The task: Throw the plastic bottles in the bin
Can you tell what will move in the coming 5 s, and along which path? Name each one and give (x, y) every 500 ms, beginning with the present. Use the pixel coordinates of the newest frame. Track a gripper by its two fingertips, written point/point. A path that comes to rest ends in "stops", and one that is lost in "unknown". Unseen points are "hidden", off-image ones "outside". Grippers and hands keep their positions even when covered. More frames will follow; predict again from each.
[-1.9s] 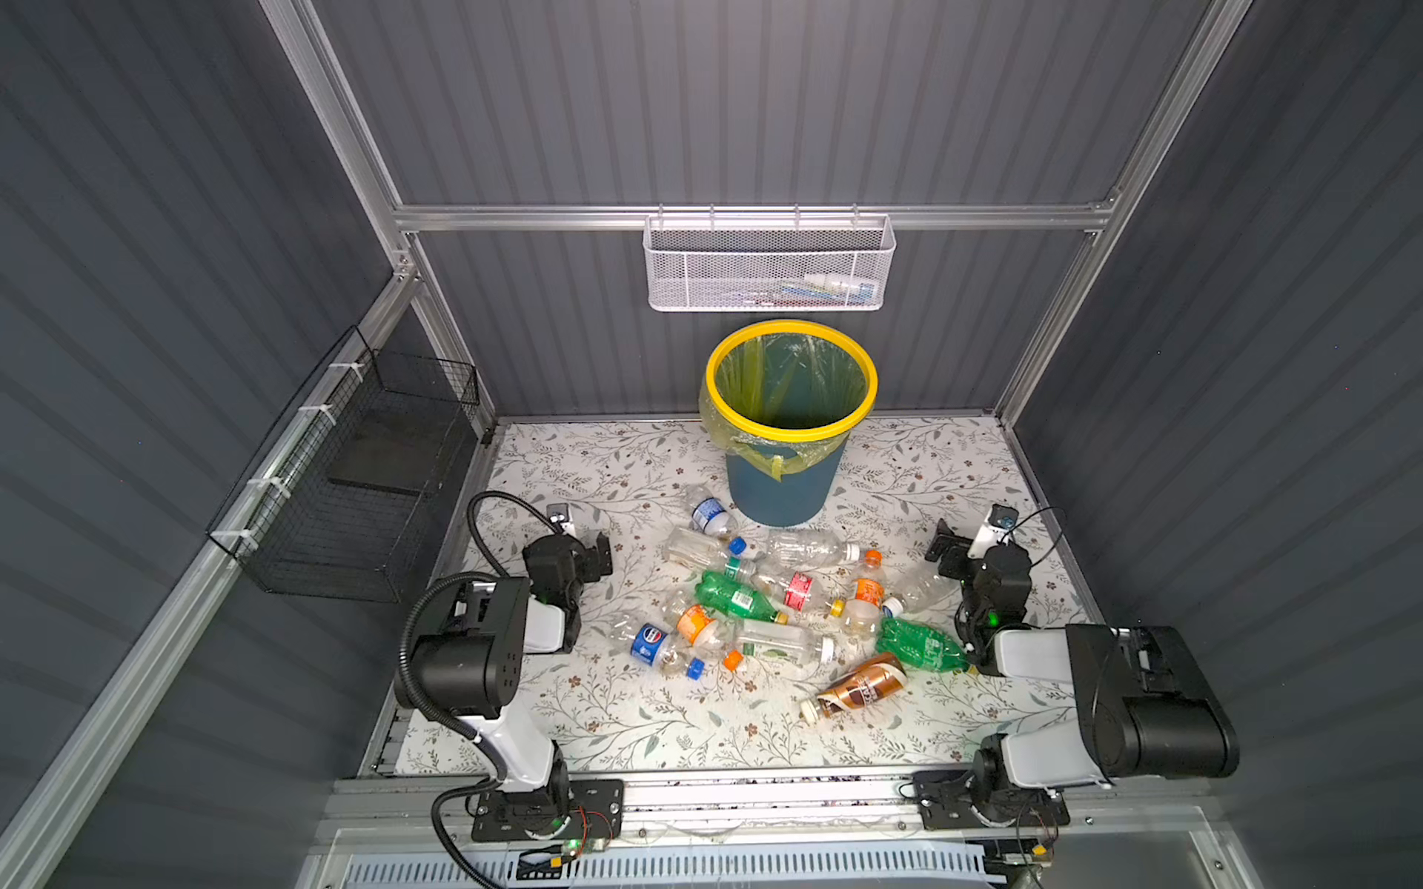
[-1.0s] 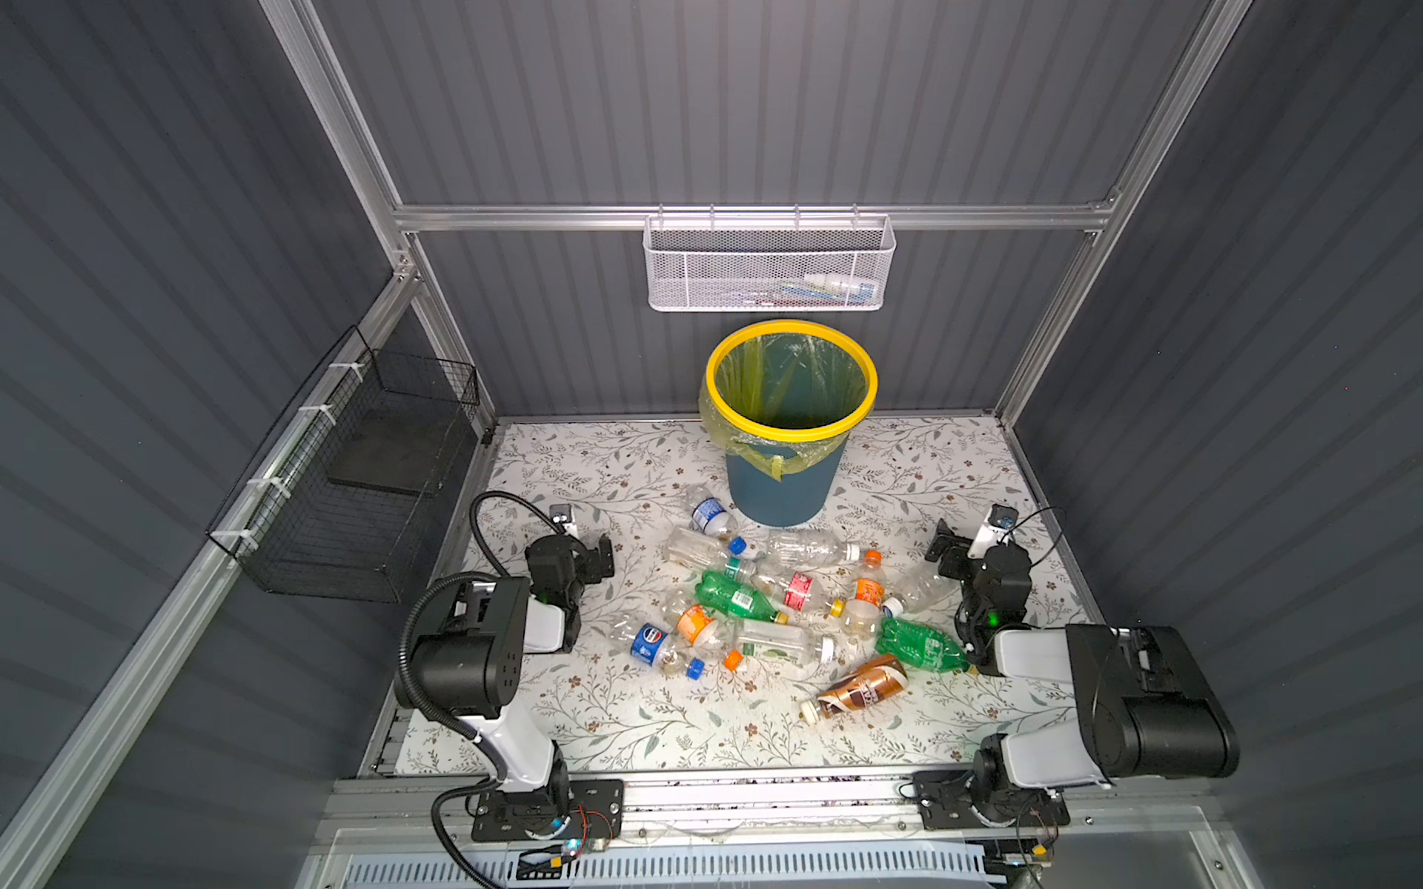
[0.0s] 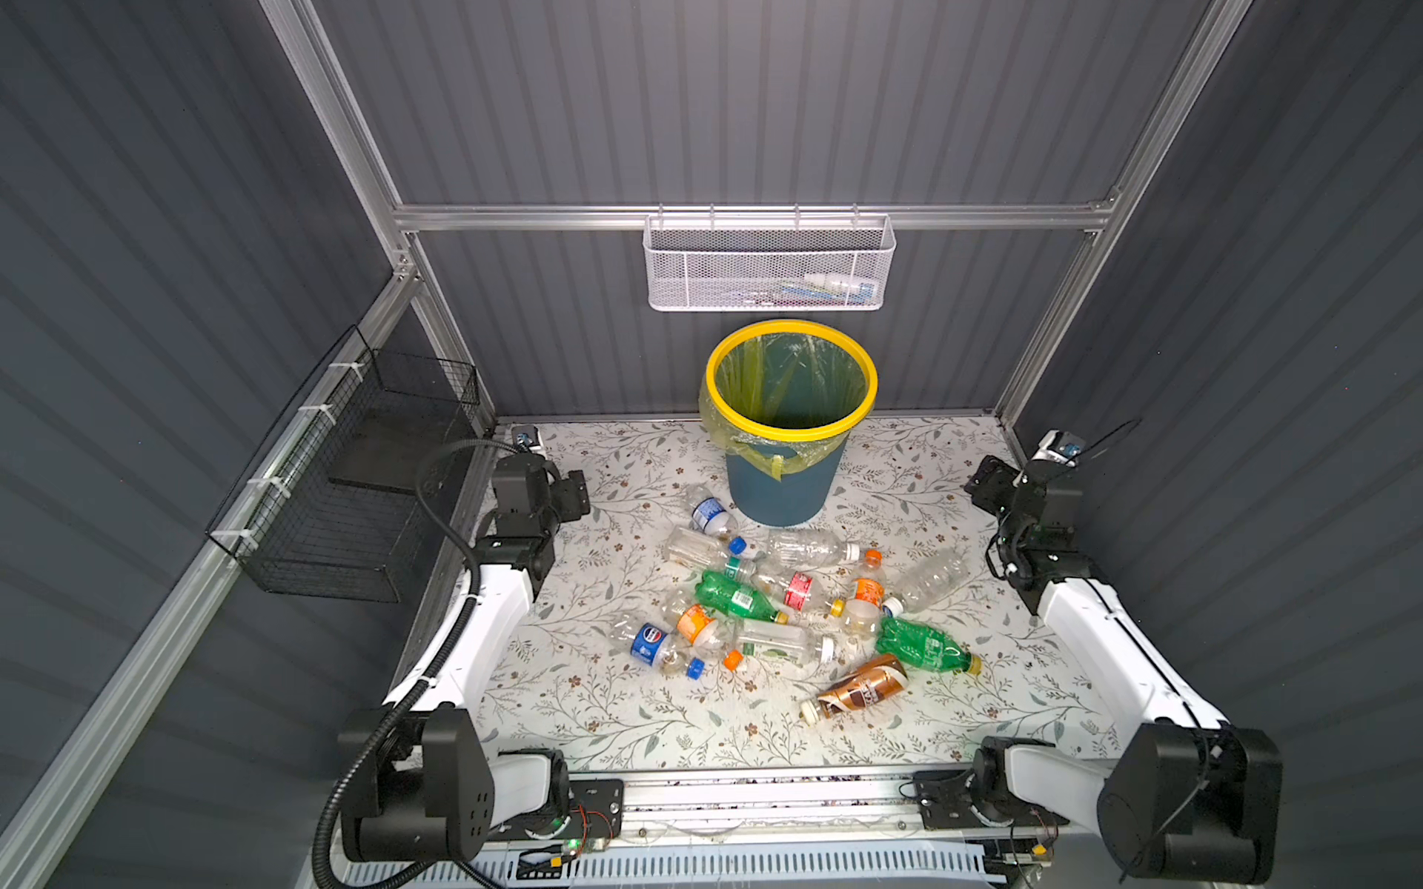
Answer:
clear bottle with white cap: (929, 580) (929, 580) (929, 580) (929, 580) (933, 578) (954, 562) (1029, 480) (1007, 320) hidden hidden hidden
left gripper: (583, 473)/(587, 509) (591, 482)/(596, 520) (598, 489)/(605, 522) (614, 493)/(620, 529) (628, 498)/(635, 534) (634, 500)/(640, 536) (640, 500)/(647, 536) (649, 513)/(654, 553) (638, 555)/(647, 593) (646, 595)/(646, 634) (663, 621)/(646, 659)
right gripper: (985, 460)/(969, 489) (963, 520)/(943, 547) (932, 549)/(943, 587) (918, 553)/(938, 591) (921, 553)/(941, 591) (945, 540)/(963, 576) (1021, 462)/(1018, 511) (996, 311)/(1007, 373) (901, 310)/(909, 356) (883, 340)/(885, 376) (915, 392)/(913, 423)

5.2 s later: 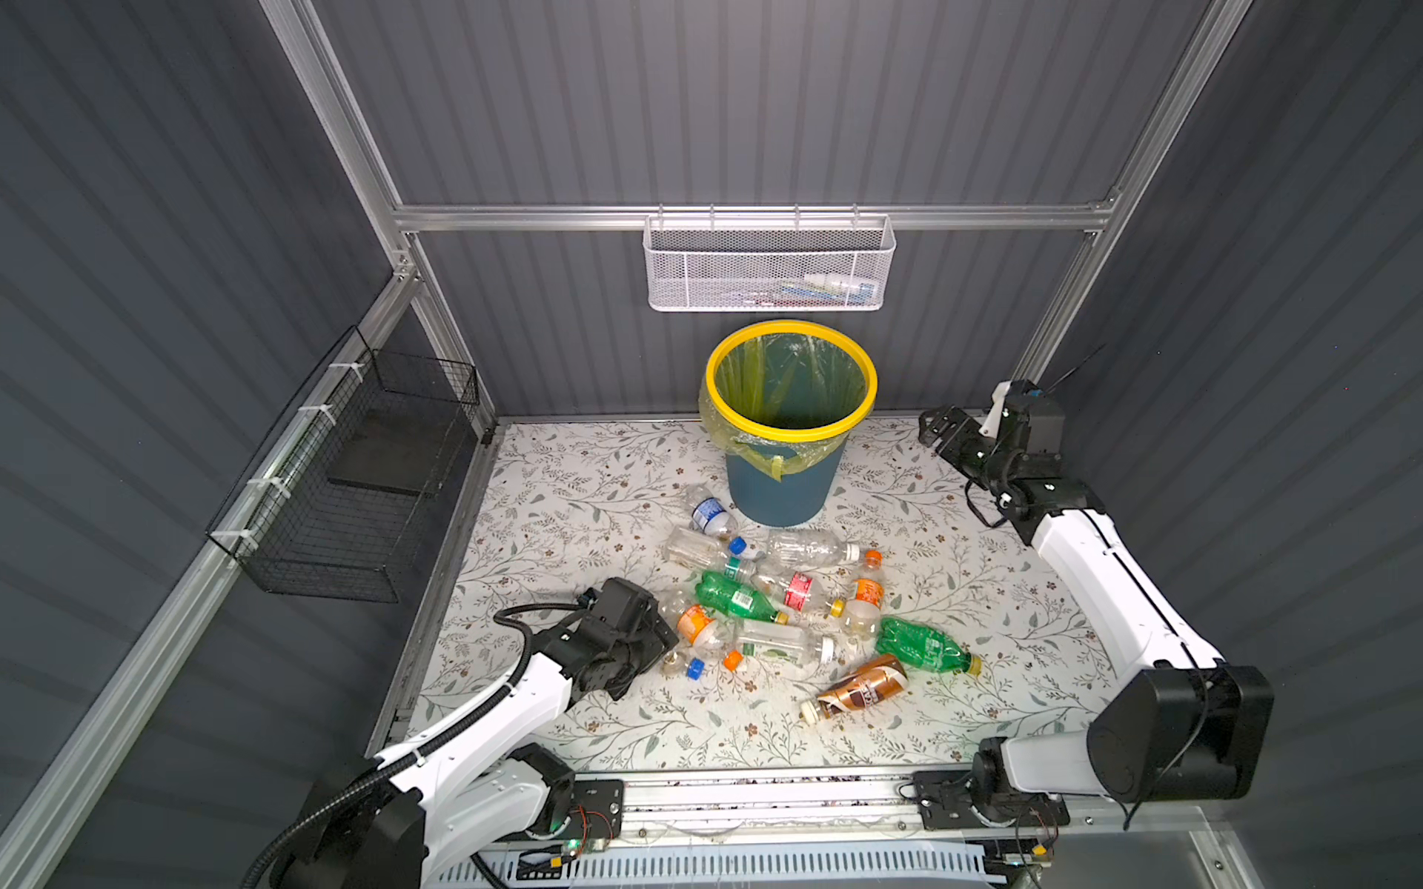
blue-label bottle: (651, 645) (642, 649) (625, 626) (627, 524) (718, 330) hidden hidden hidden hidden hidden hidden
left gripper: (669, 627)/(645, 665) (667, 634)/(636, 670) (651, 614)/(623, 651) (649, 525)/(630, 559) (745, 328)/(735, 378) (733, 333)/(731, 381) (693, 405)/(695, 448) (677, 430)/(679, 472) (683, 436)/(683, 478) stops
right gripper: (927, 413)/(925, 442) (928, 445)/(929, 472) (924, 450)/(928, 474) (923, 455)/(929, 479) (927, 461)/(929, 487) (927, 482)/(929, 509) (927, 533)/(917, 560) (934, 587)/(942, 626) (925, 600)/(940, 680) (909, 600)/(932, 669) (914, 598)/(932, 660)

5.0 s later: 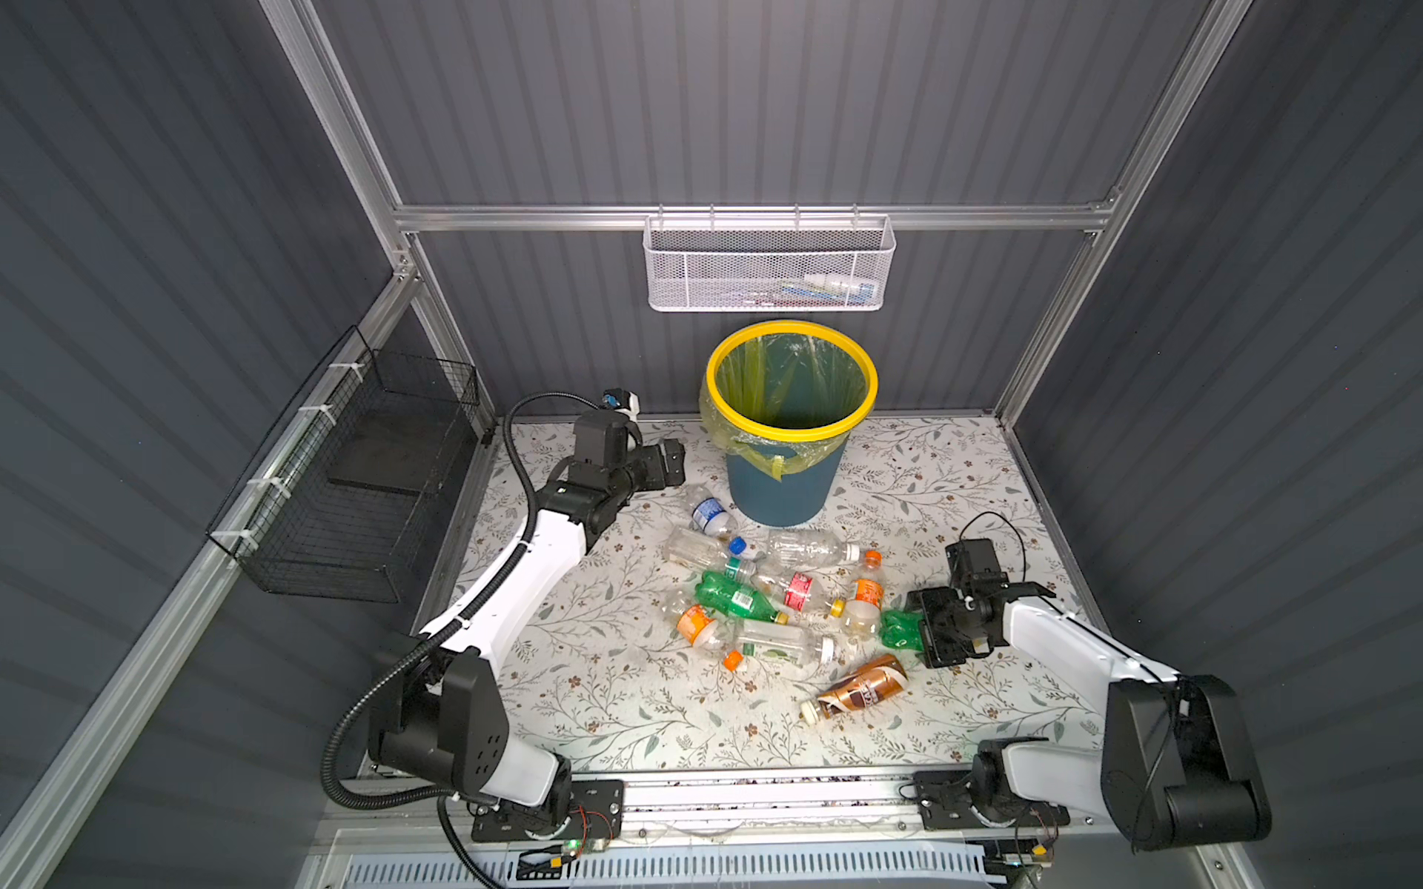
green bottle with yellow cap: (927, 631) (938, 617) (968, 558) (927, 503) (849, 473) (849, 473) (849, 473) (850, 472) (855, 477) (867, 494) (865, 497)
left gripper: (683, 442)/(683, 482) (680, 453)/(681, 493) (673, 471)/(674, 513) (664, 500)/(665, 542) (659, 527)/(661, 569) stops
right gripper: (914, 598)/(932, 660) (928, 591)/(944, 647) (952, 544)/(971, 591) (977, 487)/(991, 532) (978, 445)/(979, 489) (905, 432)/(895, 458) (864, 440)/(864, 469) (858, 445)/(860, 477) (863, 452)/(864, 486) (874, 469)/(876, 503) (866, 471)/(876, 504)

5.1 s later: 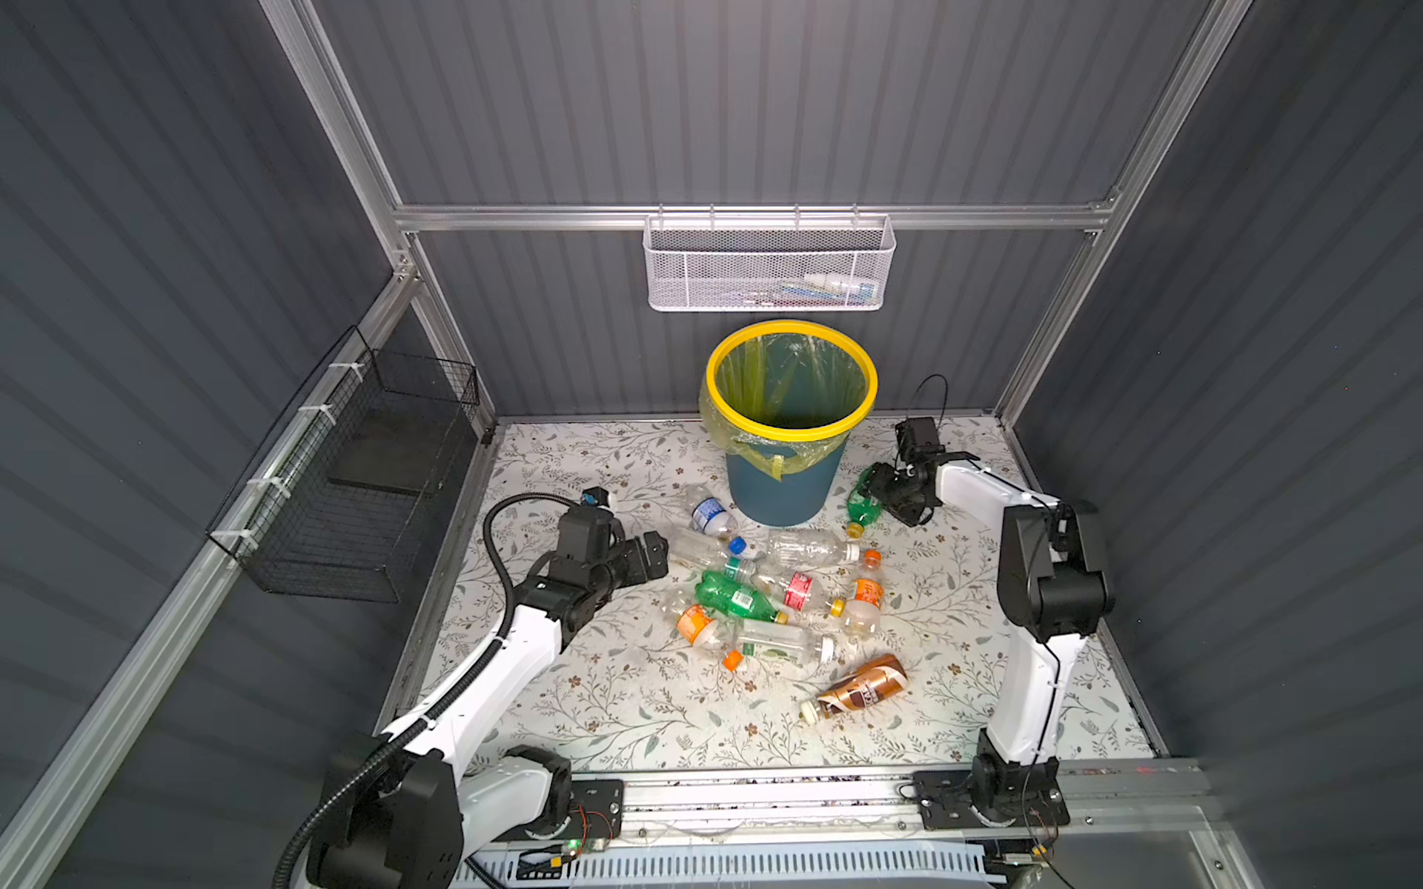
green bottle with yellow cap: (865, 498) (865, 500) (880, 506) (926, 498) (1012, 449) (981, 313) hidden hidden hidden hidden hidden
left gripper: (665, 533)/(665, 576) (665, 533)/(665, 576) (666, 534)/(666, 577) (669, 536)/(668, 579) (671, 535)/(670, 577) (663, 538)/(665, 573) (681, 566)/(668, 610) (696, 589)/(671, 636) (702, 605)/(674, 644) (703, 616)/(672, 646) (694, 606)/(665, 637)
right gripper: (865, 471)/(876, 505) (856, 471)/(876, 505) (868, 478)/(892, 512) (914, 477)/(937, 512) (993, 439)/(1012, 483) (961, 309)/(987, 362) (938, 351)/(952, 393) (939, 407)/(946, 441) (954, 453)/(962, 483) (948, 469)/(958, 495) (935, 478)/(946, 505)

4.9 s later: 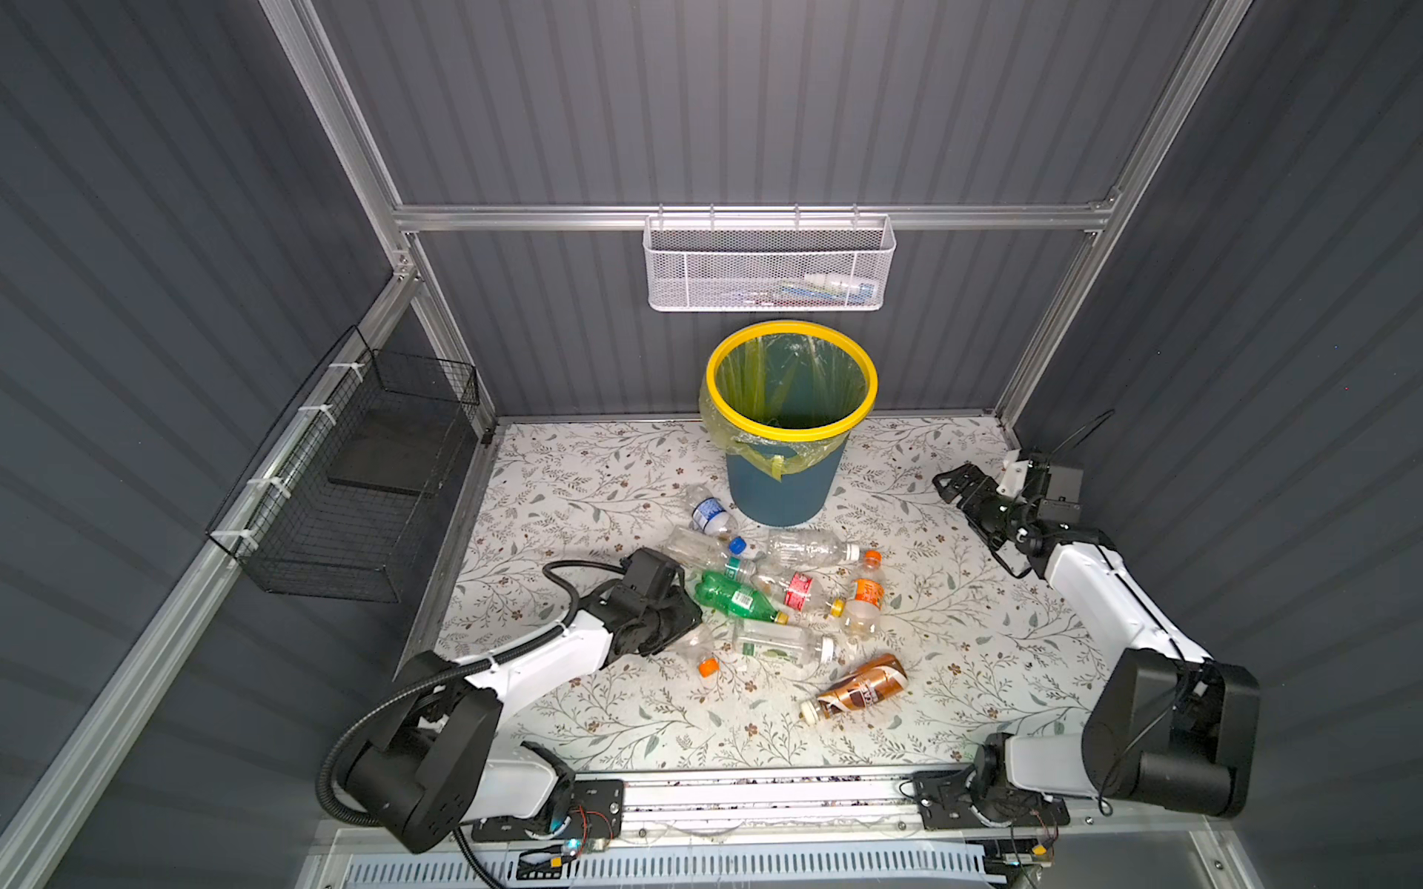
orange-label bottle: (683, 629) (658, 587) (618, 469) (794, 391) (789, 422) hidden hidden hidden hidden hidden hidden
brown bottle: (858, 687) (858, 687) (858, 687) (858, 687) (858, 687) (858, 687) (858, 687) (858, 687) (861, 687) (872, 670) (894, 607)
left gripper: (698, 616)/(667, 645) (676, 567)/(658, 607) (645, 460)/(623, 502) (794, 322)/(787, 369) (709, 364)/(707, 413) (698, 433)/(696, 476) (703, 454)/(700, 494) (702, 467)/(698, 507) (700, 470)/(696, 510) (698, 477)/(694, 517) (690, 488)/(688, 530)
right gripper: (936, 476)/(947, 502) (929, 487)/(940, 513) (929, 487)/(940, 513) (912, 502)/(927, 529) (903, 540)/(916, 567) (898, 607)/(925, 636) (885, 645)/(922, 691) (854, 651)/(899, 701) (850, 661)/(887, 701) (862, 646)/(895, 681) (882, 587)/(910, 621)

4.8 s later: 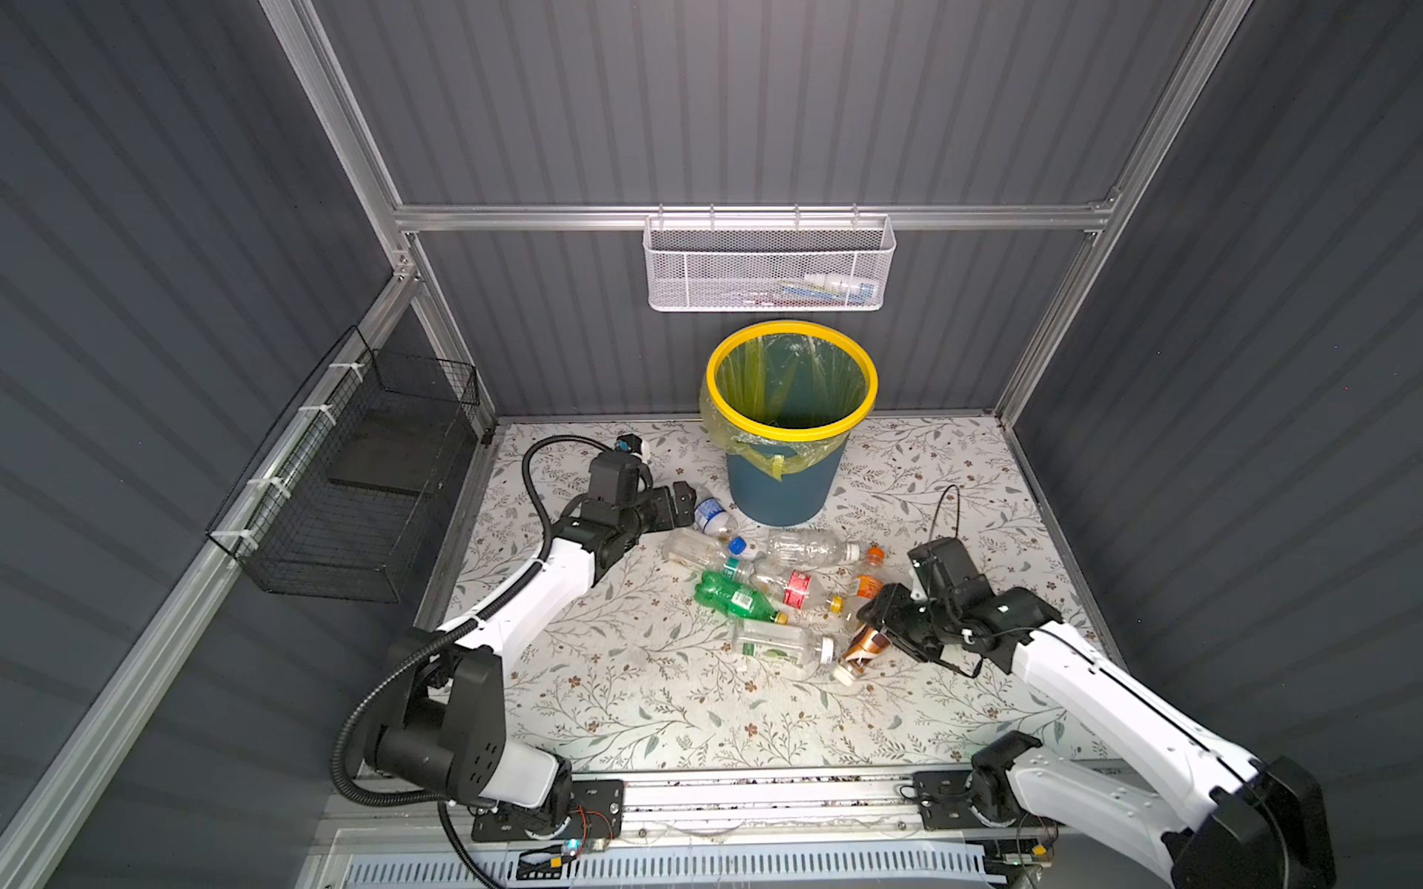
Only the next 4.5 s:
brown bottle: (876, 636) (929, 549) (1022, 462) (986, 329) (817, 413) (794, 424) stops
left gripper: (694, 485)/(691, 525) (683, 496)/(680, 540) (681, 512)/(675, 559) (709, 546)/(694, 595) (748, 594)/(727, 637) (790, 650)/(757, 681) (806, 664)/(768, 685) stops
right gripper: (865, 613)/(896, 647) (916, 533)/(938, 569) (1003, 448)/(1014, 506) (989, 299)/(998, 364) (903, 312)/(914, 360) (953, 400)/(964, 439) (969, 425)/(976, 465) (968, 429)/(976, 469) (959, 454)/(968, 488) (952, 467)/(961, 503)

